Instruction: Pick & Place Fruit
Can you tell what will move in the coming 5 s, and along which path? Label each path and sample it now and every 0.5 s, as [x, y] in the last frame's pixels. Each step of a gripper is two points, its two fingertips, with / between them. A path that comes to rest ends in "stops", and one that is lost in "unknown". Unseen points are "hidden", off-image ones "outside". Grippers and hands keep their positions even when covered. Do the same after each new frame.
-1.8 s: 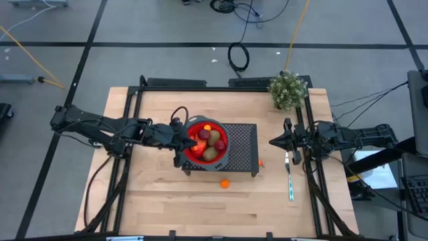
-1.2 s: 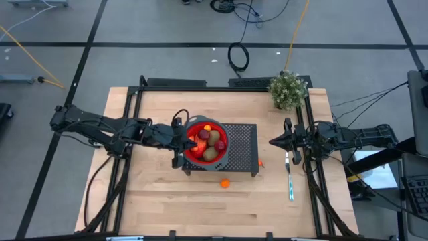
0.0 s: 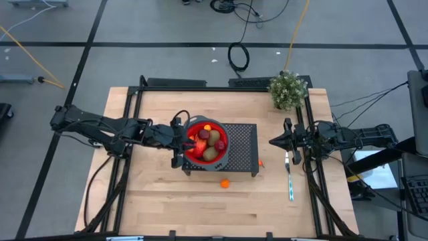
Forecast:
robot's left gripper: [196, 142]/[197, 146] [197, 137]/[197, 142] [193, 136]/[193, 136] [187, 134]/[187, 135] [174, 132]/[174, 132] [169, 134]/[169, 134] [167, 137]/[167, 137] [165, 138]/[165, 138] [162, 136]/[162, 136] stops
robot's right gripper: [269, 142]/[269, 142] [269, 142]/[269, 142] [269, 142]/[269, 142] [269, 145]/[269, 145] [267, 146]/[267, 146] [265, 151]/[265, 151] [265, 156]/[265, 156] [270, 159]/[270, 159] [276, 163]/[276, 163] stops

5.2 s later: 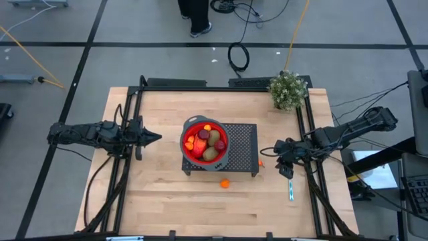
robot's right gripper: [276, 167]/[277, 162] [276, 169]/[277, 161] [275, 168]/[277, 160] [268, 165]/[271, 158] [265, 166]/[267, 159] [262, 168]/[265, 161] [261, 169]/[263, 162] [261, 169]/[264, 162] [259, 168]/[262, 161] [259, 167]/[261, 159] [257, 165]/[259, 158]

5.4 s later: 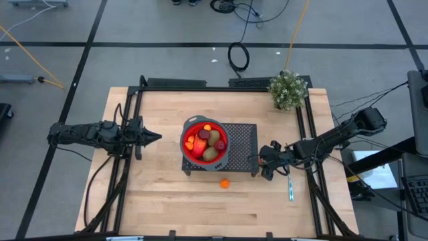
yellow-orange fruit piece: [259, 163] [264, 163] [269, 163] [271, 159] [269, 155] [261, 145] [264, 134] [259, 136] [245, 142] [236, 144] [230, 143]
robot's left gripper: [162, 136]/[162, 136] [162, 136]/[162, 136] [162, 136]/[162, 136] [162, 136]/[162, 136] [162, 136]/[162, 136] [162, 136]/[162, 136] [162, 136]/[162, 137] [162, 136]/[162, 137] [162, 134]/[162, 134] [164, 130]/[164, 130] [170, 128]/[168, 129]
robot's right gripper: [257, 165]/[259, 159] [259, 164]/[260, 161] [266, 165]/[266, 162] [271, 162]/[272, 159] [268, 159]/[268, 156] [261, 149]/[260, 145] [265, 135]/[265, 131] [262, 137]/[261, 132] [244, 147]/[245, 142] [235, 145]/[236, 141] [230, 144]/[230, 141]

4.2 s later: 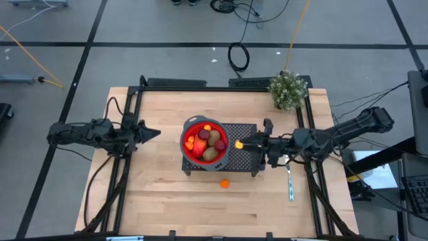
yellow-orange fruit piece: [239, 144] [234, 144] [226, 145] [221, 143] stops
robot's left gripper: [161, 132]/[161, 132] [167, 130]/[167, 130] [171, 125]/[168, 127] [182, 127]/[177, 131] [198, 133]/[196, 137] [213, 136]/[213, 140] [214, 136]/[214, 138] [218, 137]/[218, 139] stops
robot's right gripper: [239, 146]/[239, 142] [233, 144]/[233, 140] [226, 146]/[227, 142] [218, 144]/[218, 141] stops

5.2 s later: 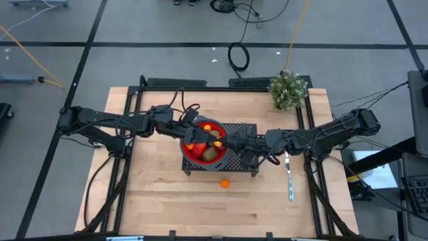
yellow-orange fruit piece: [219, 141] [219, 141] [219, 141] [218, 141] [213, 143] [215, 154] [216, 147] stops
robot's right gripper: [218, 142]/[218, 139] [218, 141]/[218, 139] [218, 141]/[218, 139] [218, 142]/[218, 139] [213, 142]/[213, 140] [215, 154]/[214, 152] [216, 147]/[215, 146] [216, 146]/[215, 147] [216, 145]/[215, 146] stops

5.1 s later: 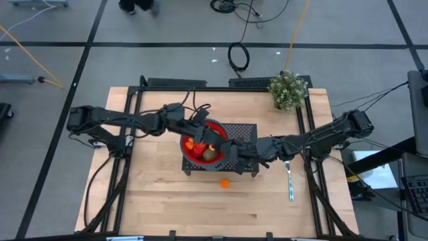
yellow-orange fruit piece: [213, 146] [213, 145] [213, 144] [213, 142] [213, 142] [213, 142] [214, 135] [212, 125] [207, 124] [204, 129] [203, 135]
robot's left gripper: [225, 140]/[225, 142] [225, 138]/[224, 140] [221, 134]/[221, 135] [220, 136]/[220, 137] [220, 136]/[220, 136] [220, 136]/[220, 136] [220, 129]/[220, 129] [219, 117]/[219, 117] [212, 114]/[212, 114] [208, 122]/[208, 122] [208, 128]/[208, 128]
robot's right gripper: [214, 143]/[212, 144] [214, 140]/[213, 141] [214, 140]/[213, 141] [214, 140]/[213, 141] [214, 140]/[213, 141] [214, 141]/[213, 140] [214, 143]/[213, 141] [218, 133]/[217, 130] [225, 121]/[225, 119] [225, 119]/[225, 119] [219, 131]/[219, 131]

